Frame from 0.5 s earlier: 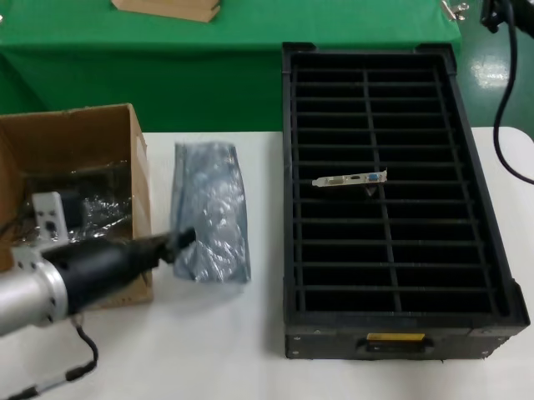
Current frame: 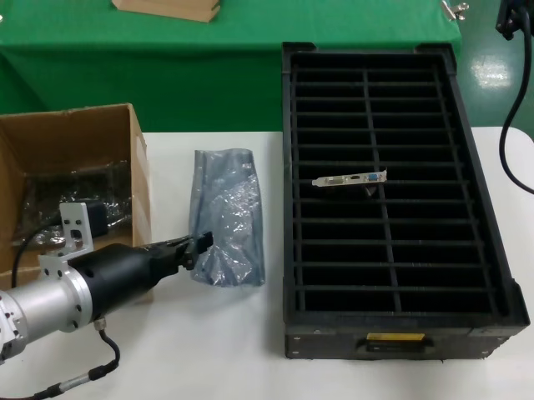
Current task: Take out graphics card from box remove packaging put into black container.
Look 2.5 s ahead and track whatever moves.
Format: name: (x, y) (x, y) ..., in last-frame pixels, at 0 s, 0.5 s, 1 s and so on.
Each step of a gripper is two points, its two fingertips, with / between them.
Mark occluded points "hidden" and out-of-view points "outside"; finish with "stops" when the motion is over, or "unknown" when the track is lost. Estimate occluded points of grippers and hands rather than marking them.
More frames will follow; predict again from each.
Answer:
gray anti-static bag: (227, 218) (218, 236) (229, 246) (239, 257) (232, 262) (225, 268)
robot's left gripper: (202, 237)/(206, 237) (189, 231)/(198, 231) (180, 215)/(203, 216) (144, 133)/(197, 134) (9, 49)/(91, 43) (16, 88)/(103, 85)
robot's right gripper: outside outside outside outside outside (450, 6)/outside

